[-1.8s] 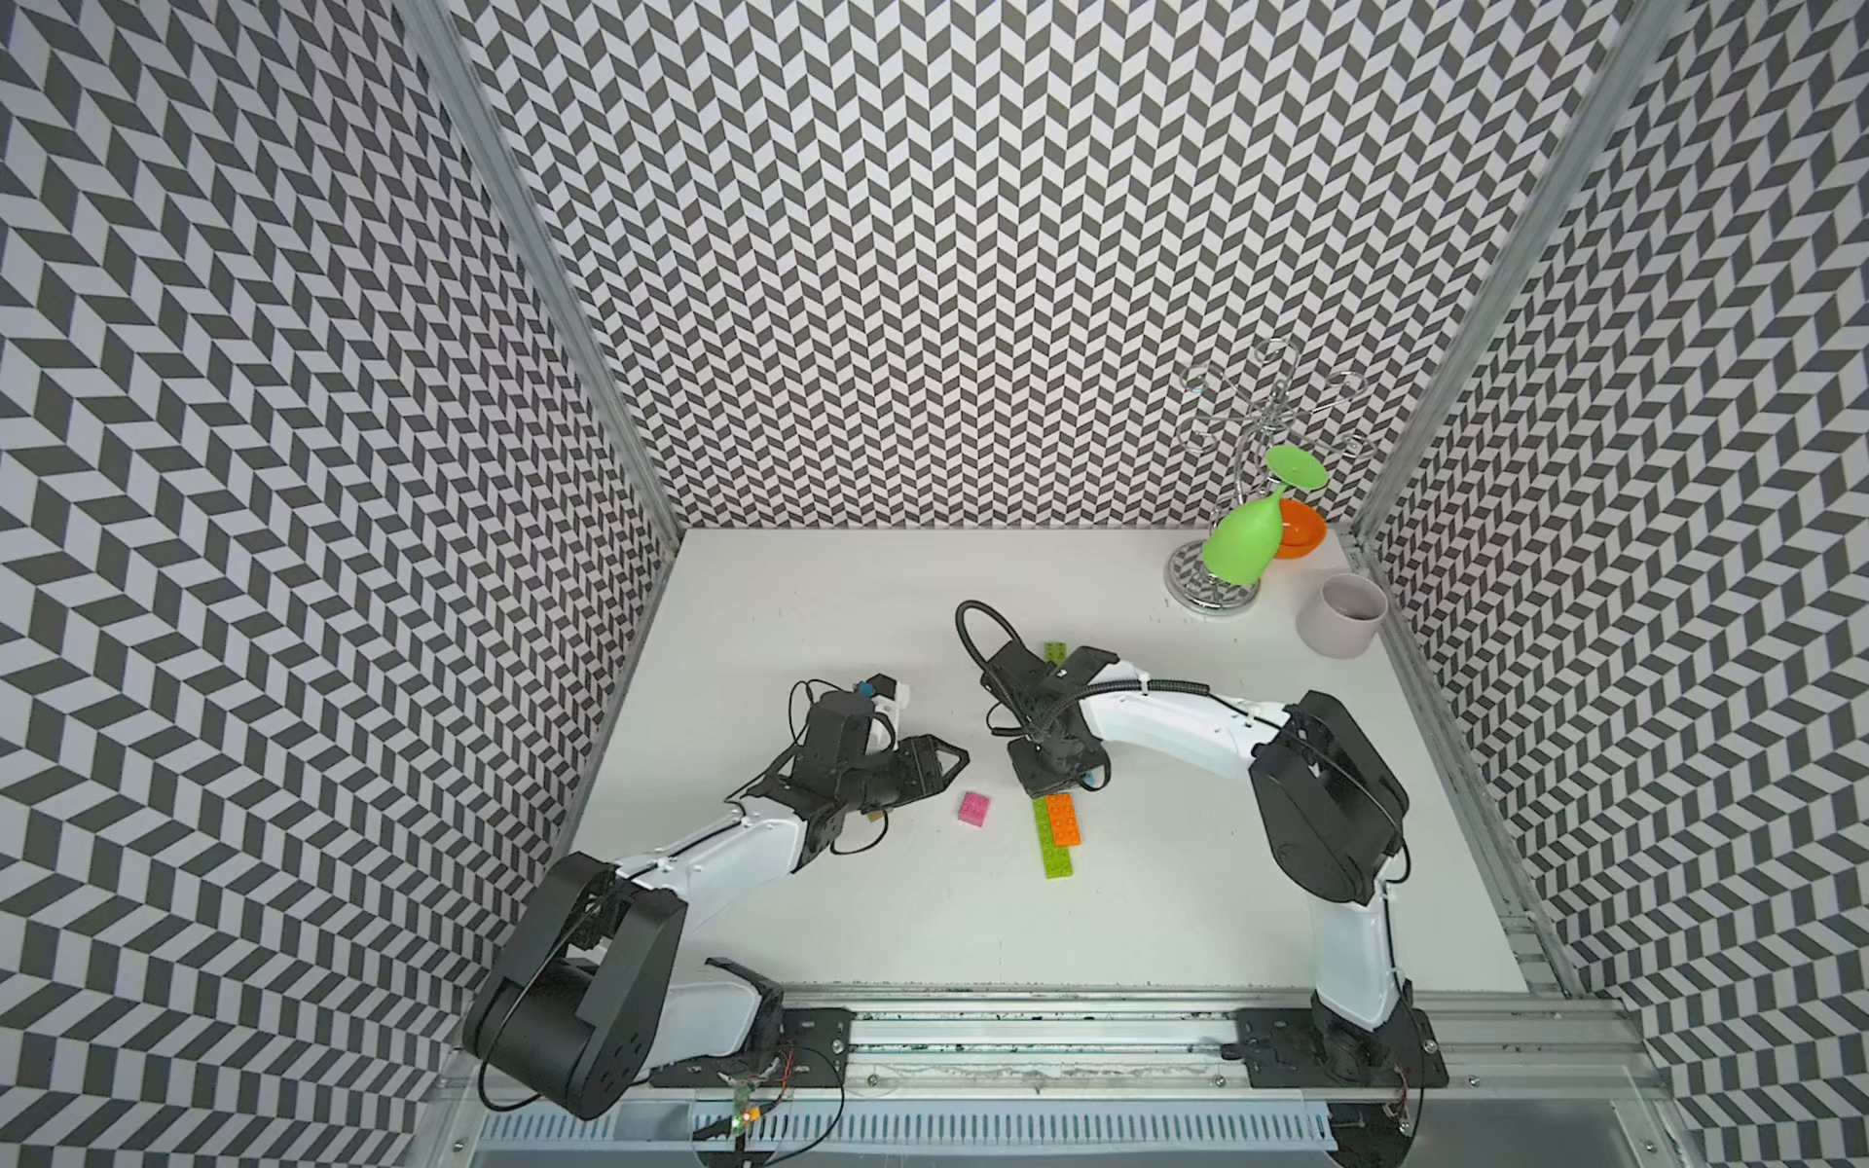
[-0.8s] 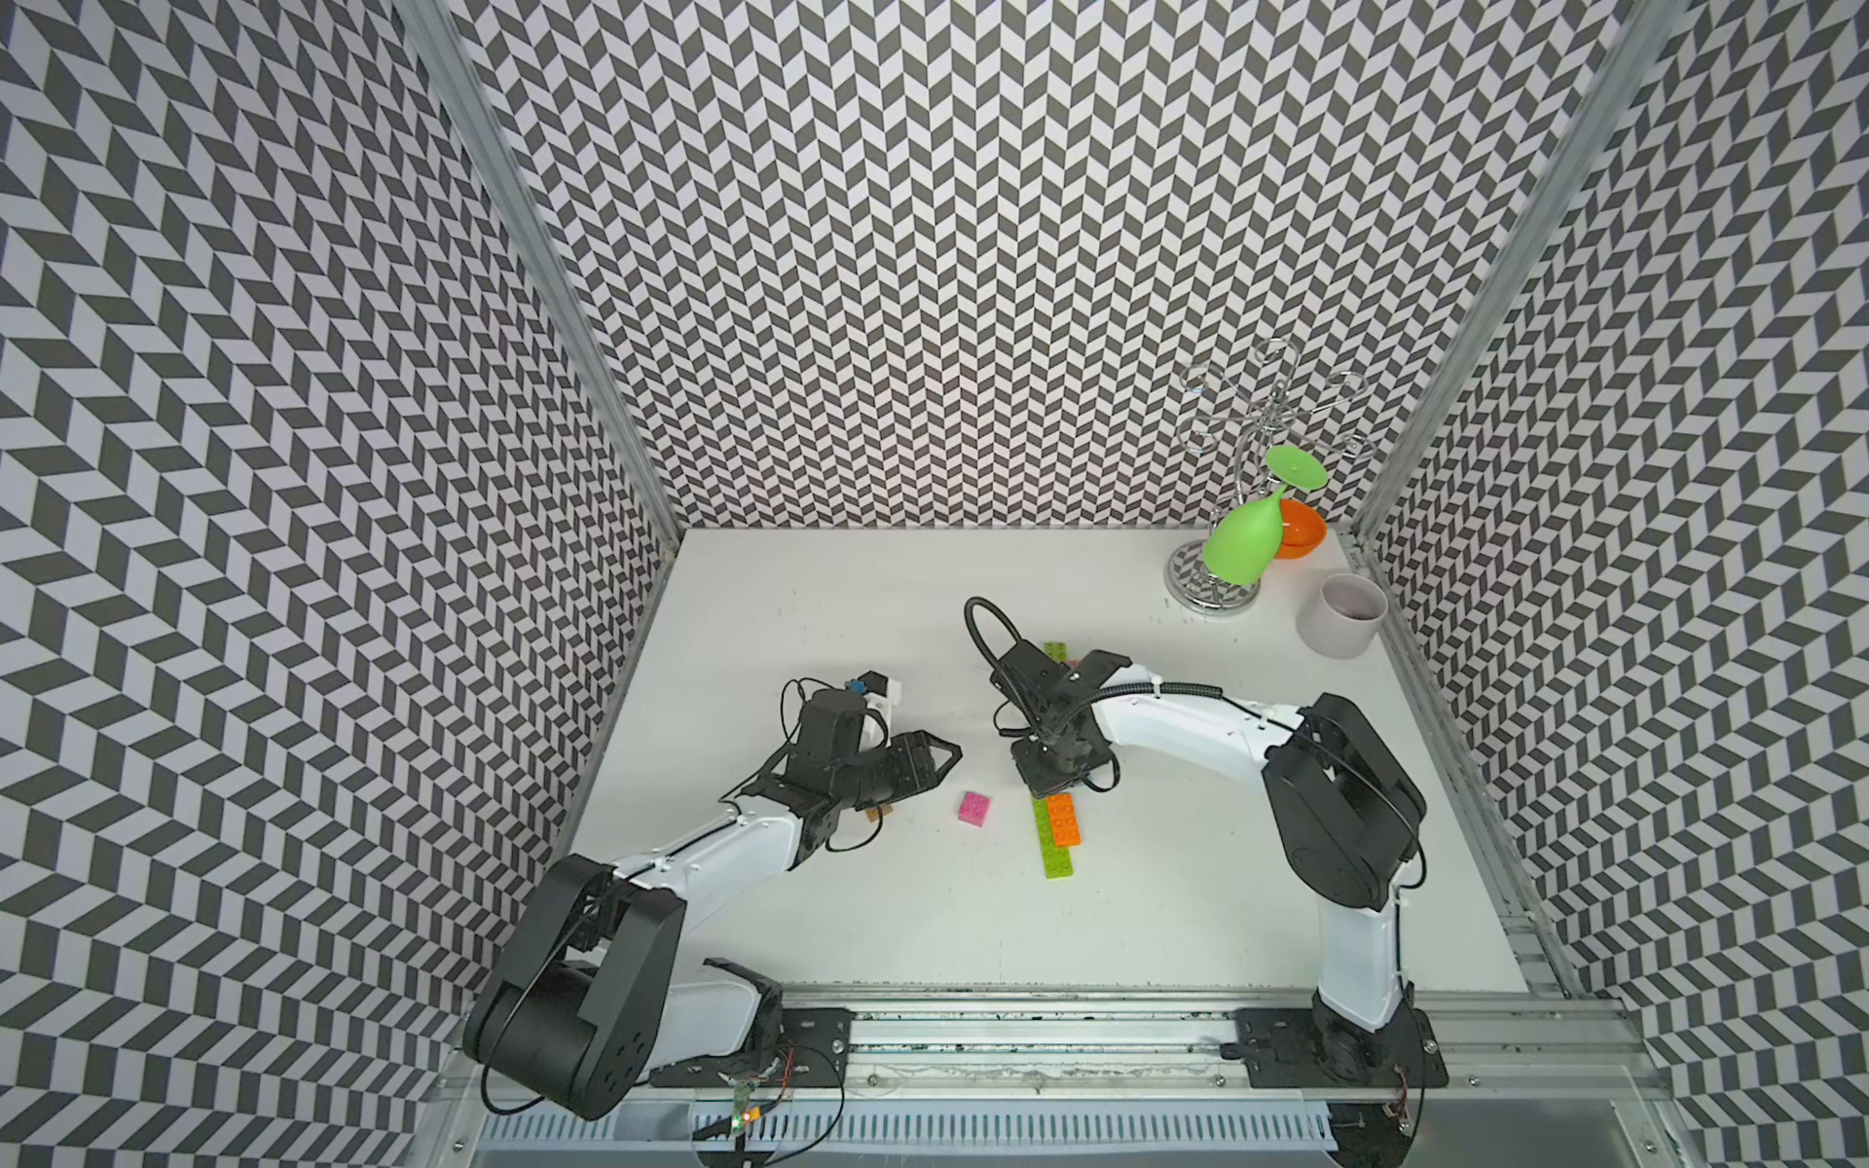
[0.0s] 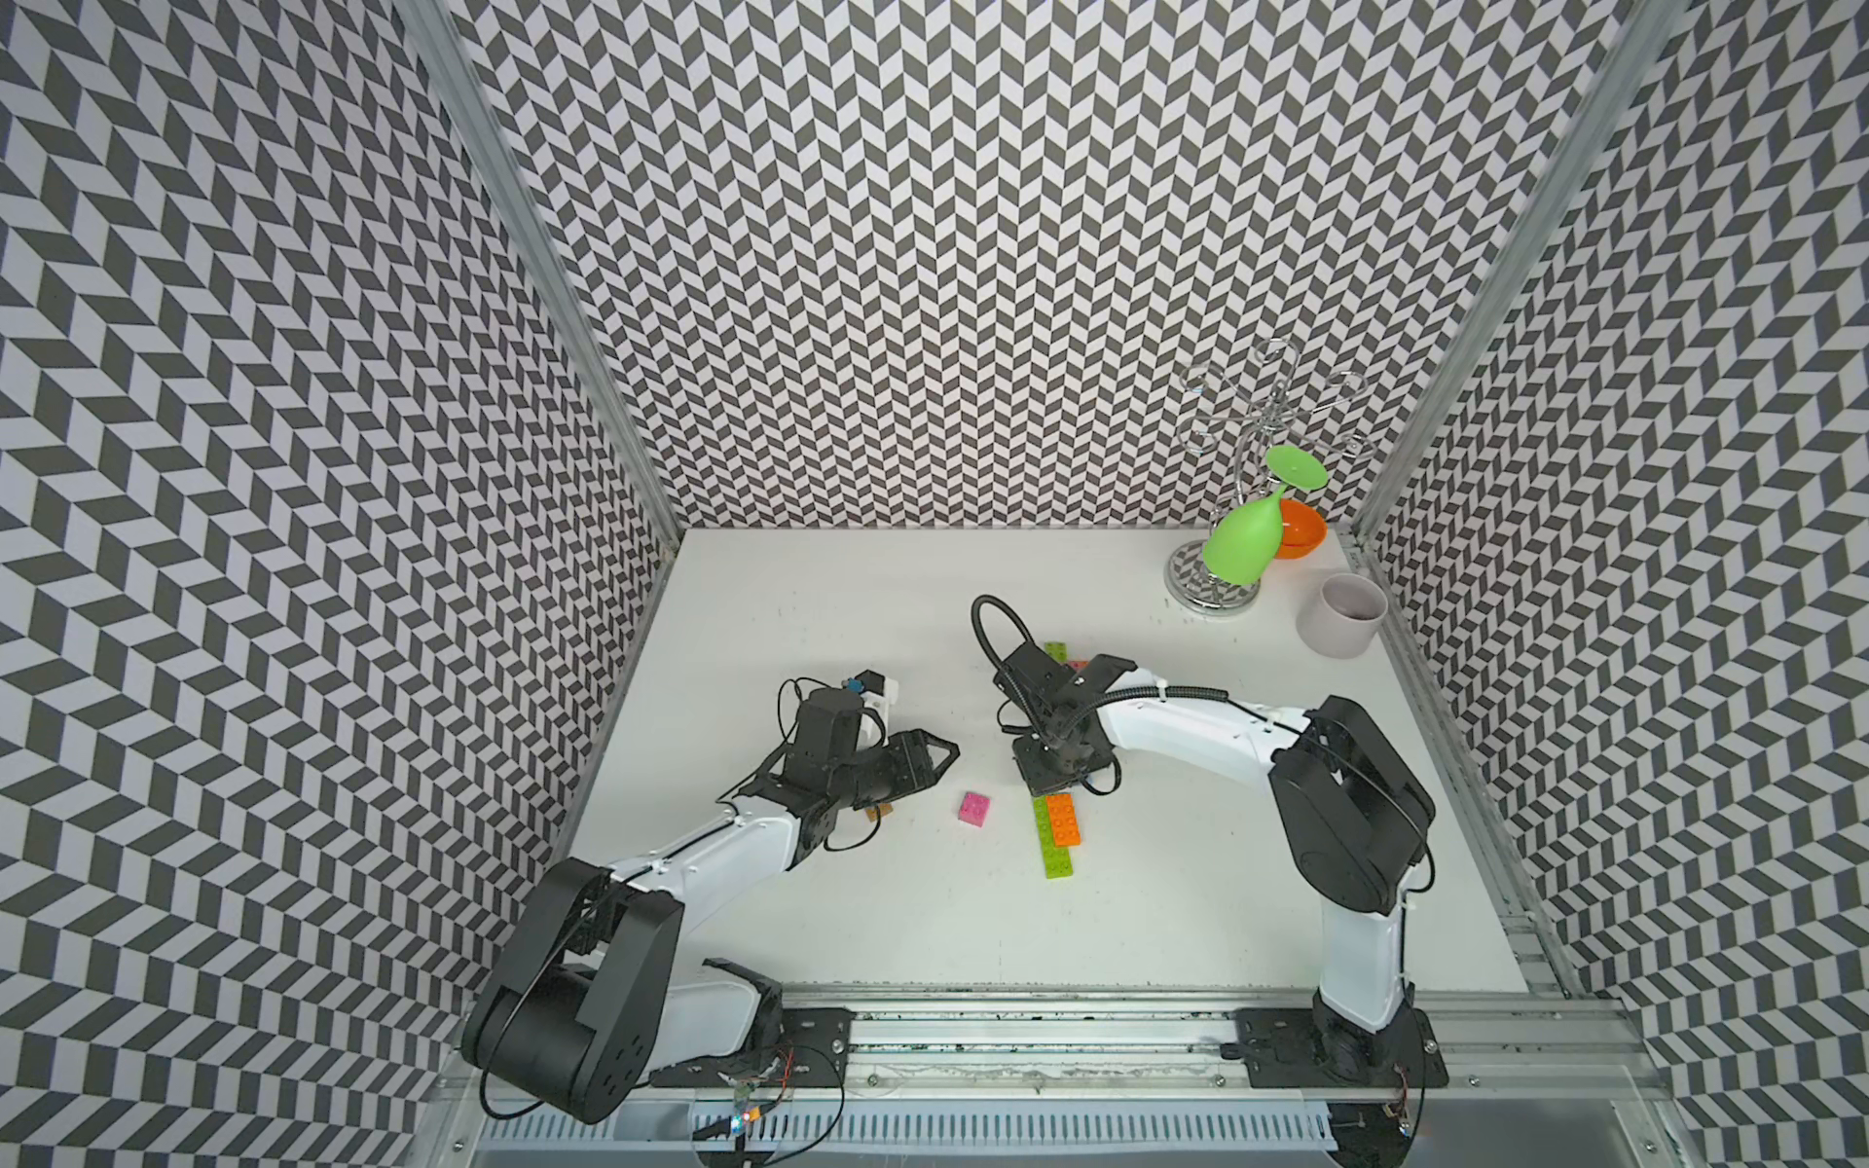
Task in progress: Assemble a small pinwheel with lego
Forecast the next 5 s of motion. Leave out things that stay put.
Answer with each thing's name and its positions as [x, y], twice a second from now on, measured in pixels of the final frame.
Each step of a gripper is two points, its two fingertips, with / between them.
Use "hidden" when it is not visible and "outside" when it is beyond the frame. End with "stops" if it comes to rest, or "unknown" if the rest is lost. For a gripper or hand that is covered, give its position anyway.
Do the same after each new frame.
left gripper: [961, 750]/[937, 780] [961, 750]/[937, 780] [961, 750]/[937, 780] [961, 750]/[937, 780] [961, 750]/[937, 780] [961, 750]/[937, 779] [951, 740]/[928, 775] [858, 716]/[837, 754] [800, 721]/[780, 759] stops
right gripper: [1034, 794]/[1072, 785] [1034, 806]/[1072, 794] [1034, 809]/[1072, 794] [1035, 802]/[1072, 790] [1037, 799]/[1072, 788] [1036, 795]/[1071, 783] [1015, 764]/[1050, 753] [948, 797]/[980, 785] [885, 791]/[914, 780] [888, 797]/[917, 785] [888, 806]/[917, 792]

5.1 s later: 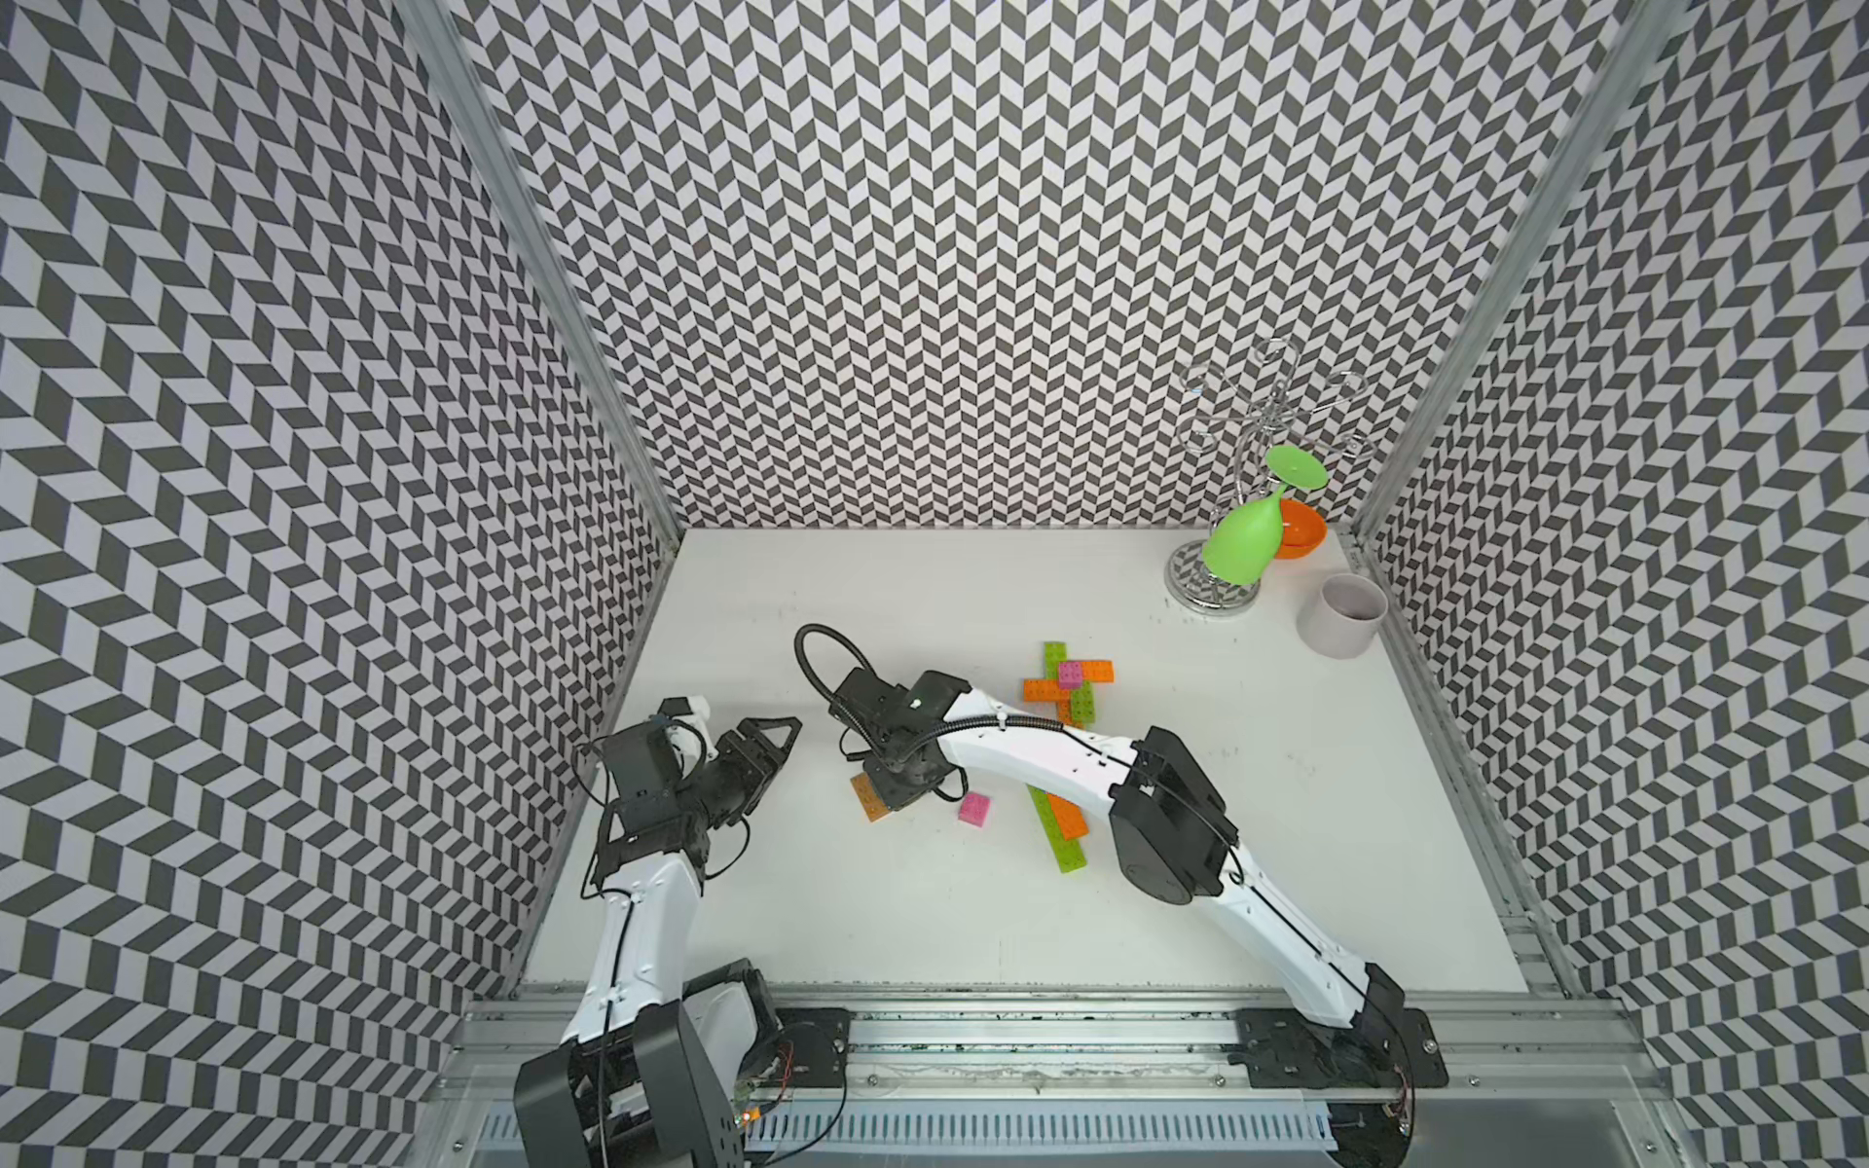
left gripper: [800, 721]/[780, 759] [850, 730]/[827, 765] [900, 738]/[875, 771] [927, 745]/[902, 778] [937, 750]/[914, 783] [937, 750]/[914, 783] [937, 750]/[914, 783] [935, 748]/[913, 781] [932, 745]/[911, 780] [923, 740]/[901, 777] [912, 743]/[893, 776]
right gripper: [888, 809]/[917, 794] [944, 793]/[974, 780] [1000, 777]/[1031, 765] [1022, 778]/[1054, 767] [1023, 790]/[1055, 778] [1025, 797]/[1057, 783] [1025, 799]/[1057, 787] [1023, 805]/[1055, 793] [1020, 811]/[1052, 799] [1008, 808]/[1040, 796] [999, 792]/[1031, 782]

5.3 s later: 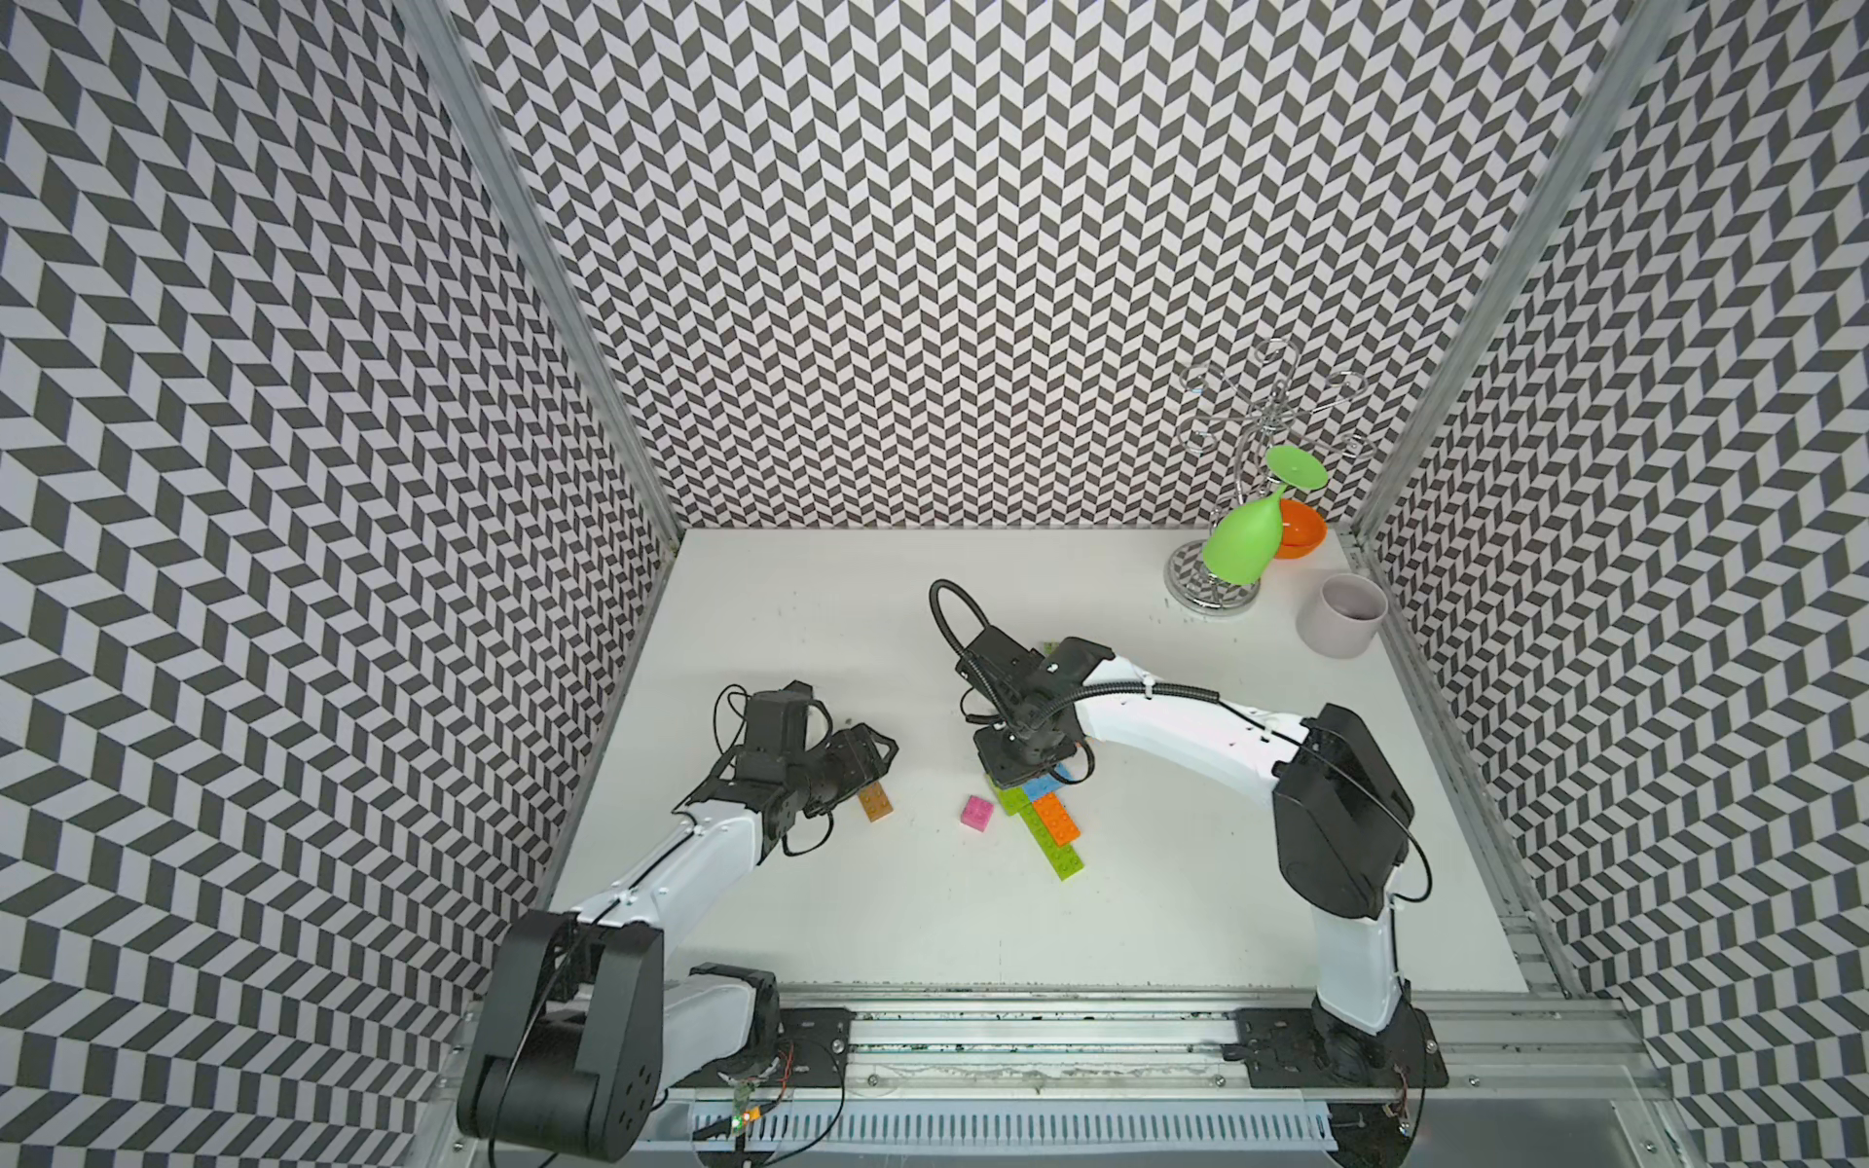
brown lego brick: [873, 797] [873, 797] [885, 794] [924, 804] [929, 827] [929, 841] [929, 847] [929, 847] [929, 847] [929, 847] [948, 849]
left gripper: [900, 745]/[882, 774] [882, 762]/[873, 788] [908, 771]/[879, 788] [940, 788]/[923, 805] [948, 810]/[934, 830] [940, 821]/[926, 841] [870, 724]/[859, 753] [815, 721]/[797, 759] [816, 721]/[798, 759] [817, 721]/[800, 759] [838, 728]/[820, 765]
right gripper: [999, 785]/[1031, 777] [1019, 791]/[1048, 783] [1054, 783]/[1080, 774] [1074, 785]/[1102, 776] [1078, 783]/[1107, 774] [1040, 815]/[1066, 806] [949, 850]/[978, 835] [937, 847]/[961, 835] [935, 854]/[958, 841] [933, 861]/[956, 847] [955, 866]/[978, 851]

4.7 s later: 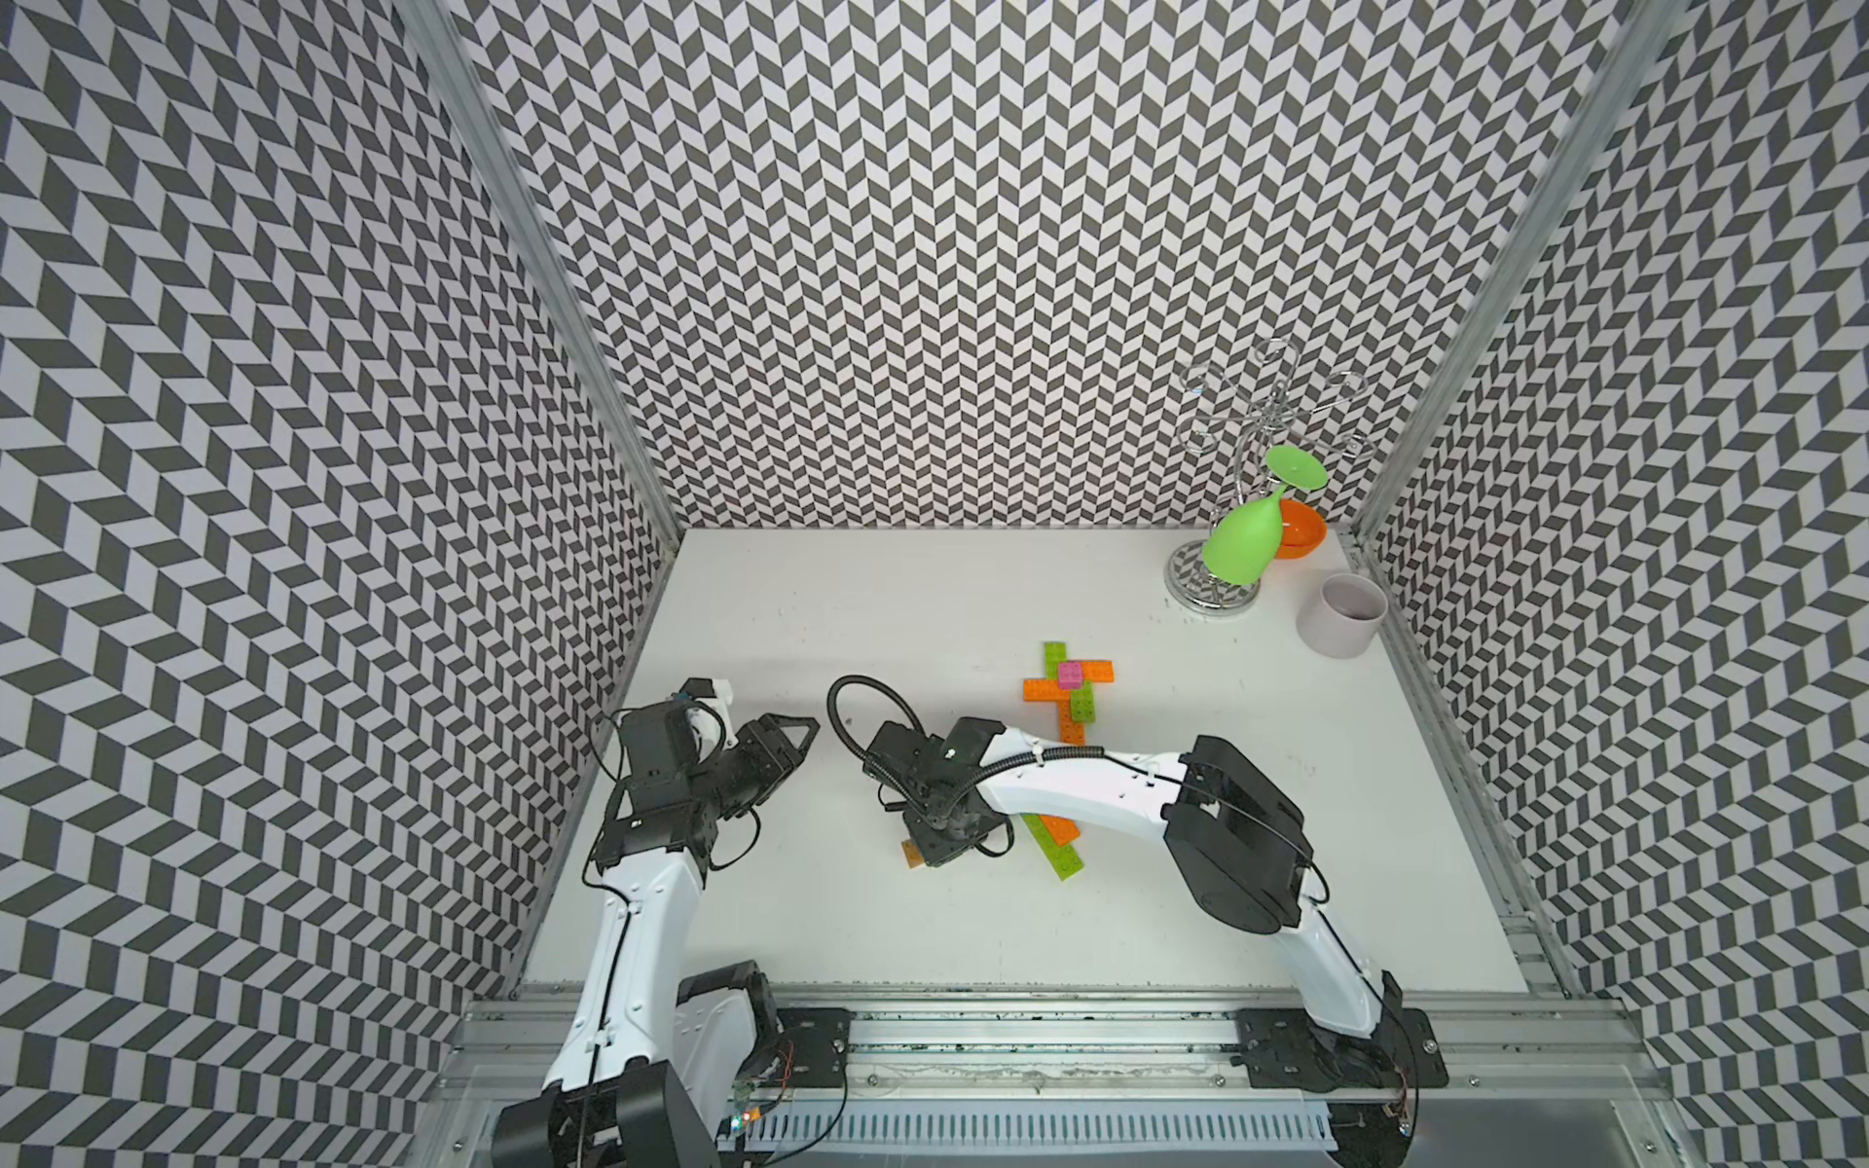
brown lego brick: [929, 847] [964, 852] [992, 852] [1002, 837] [1010, 823] stops
left gripper: [818, 721]/[800, 759] [856, 733]/[837, 771] [887, 742]/[867, 780] stops
right gripper: [932, 864]/[955, 850] [975, 868]/[999, 851] [1010, 866]/[1033, 849] [1018, 852]/[1041, 834] [1025, 838]/[1048, 821] stops

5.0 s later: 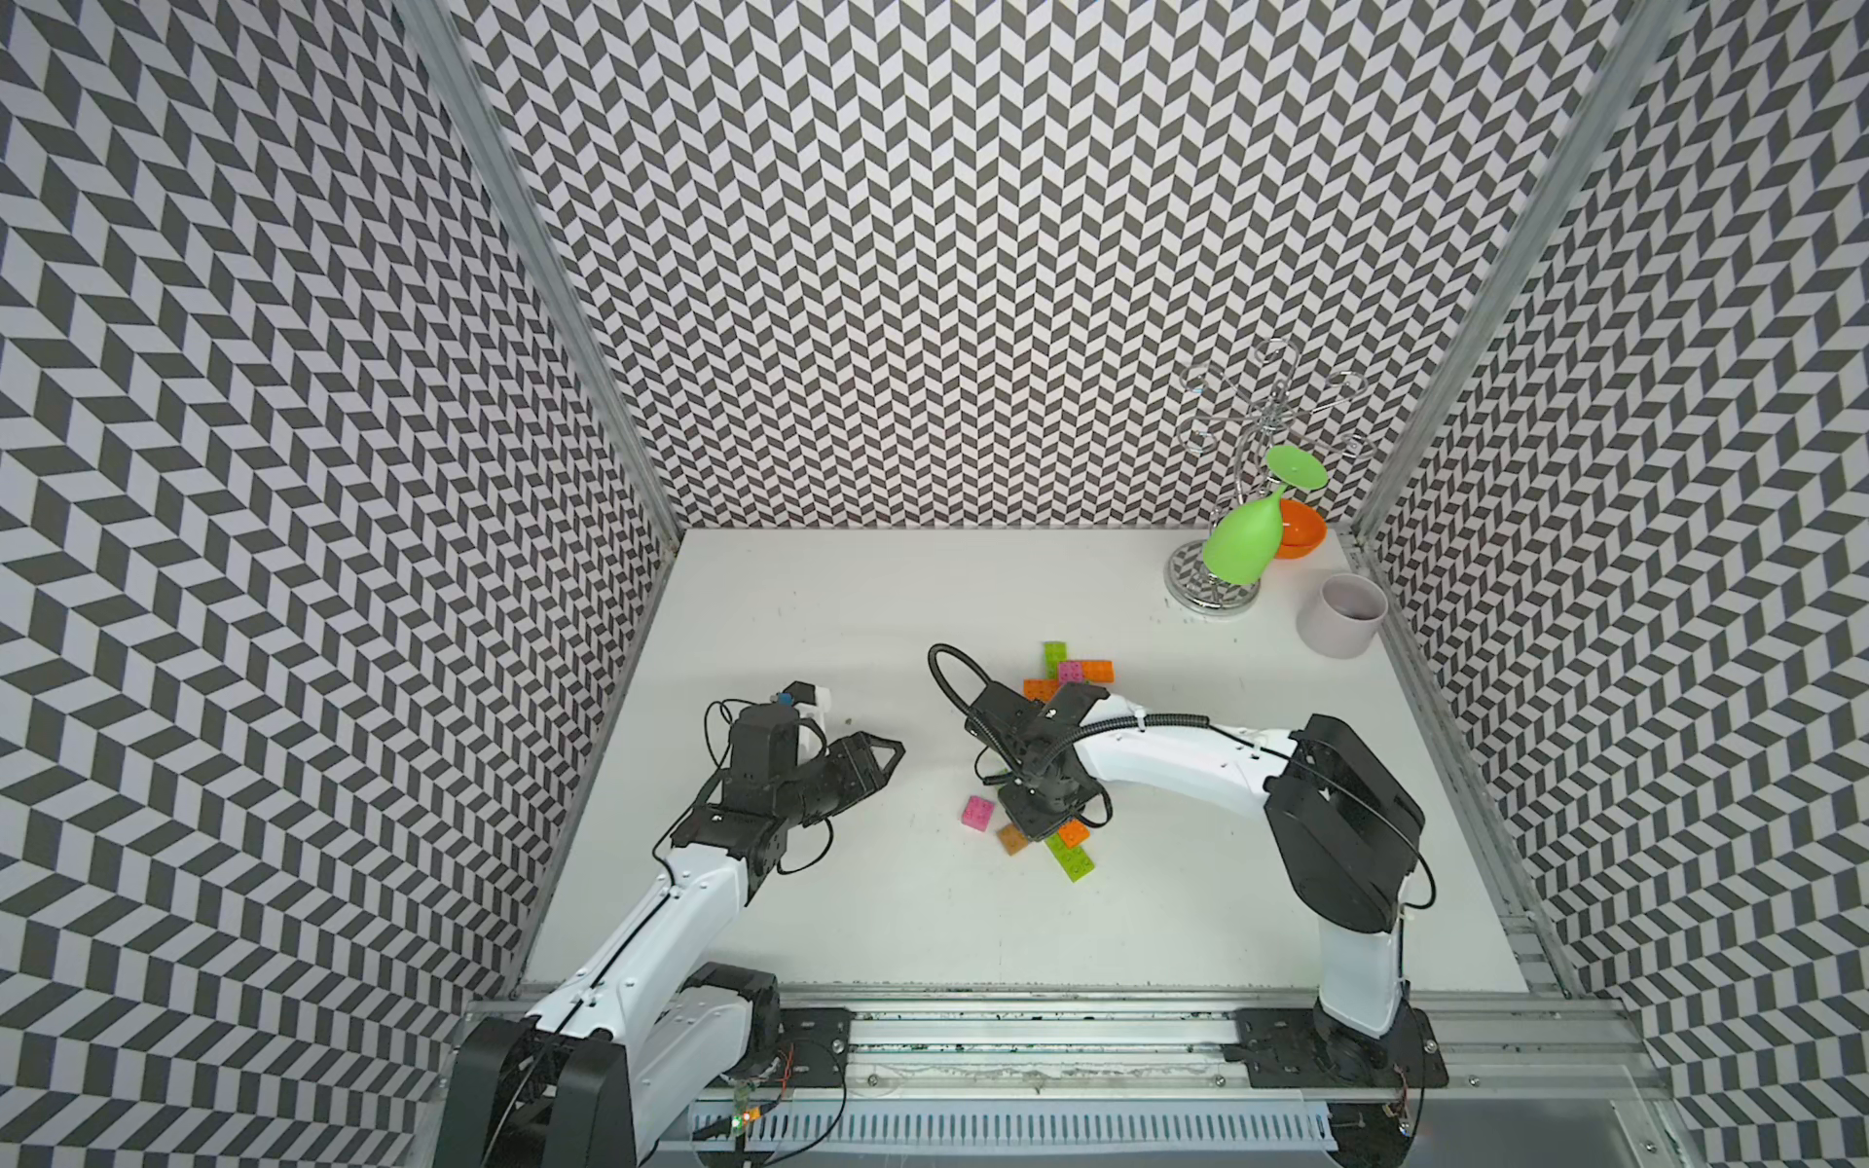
left gripper: [902, 745]/[882, 783] [867, 730]/[847, 771] [826, 727]/[806, 771] [826, 727]/[806, 771] [885, 739]/[864, 783] [911, 745]/[891, 787] [923, 748]/[902, 788] stops
right gripper: [1034, 838]/[1057, 821] [989, 822]/[1015, 801] [975, 838]/[999, 818] [975, 838]/[999, 818] [1006, 817]/[1032, 799] [1025, 816]/[1051, 799] stops

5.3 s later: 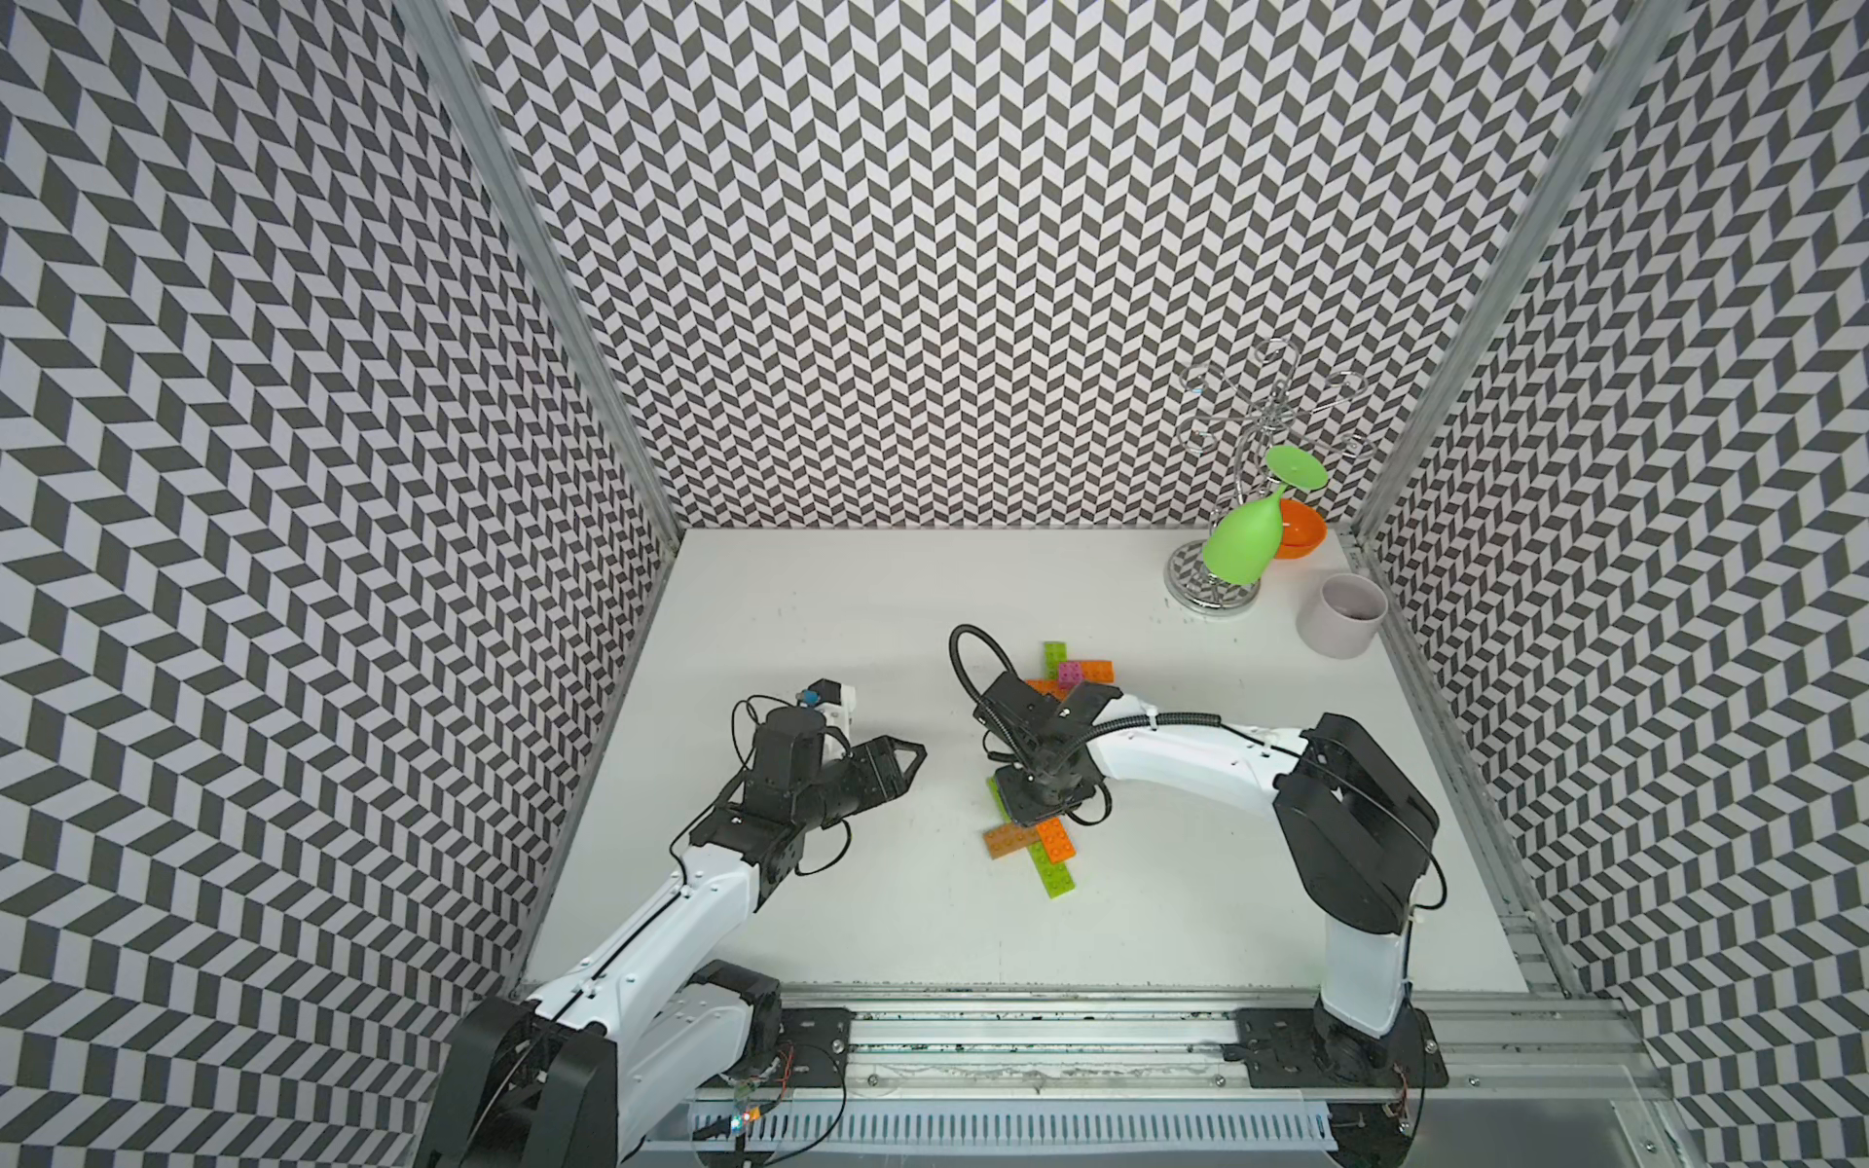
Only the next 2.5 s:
left gripper: [926, 748]/[905, 788] [895, 708]/[889, 755] [865, 668]/[873, 722] [845, 663]/[858, 720] [828, 666]/[842, 726] [815, 669]/[829, 730]
right gripper: [1022, 826]/[1051, 815] [1083, 740]/[1096, 759] [1144, 654]/[1142, 703] [1182, 646]/[1175, 703] [1213, 657]/[1205, 716] [1238, 666]/[1229, 727]

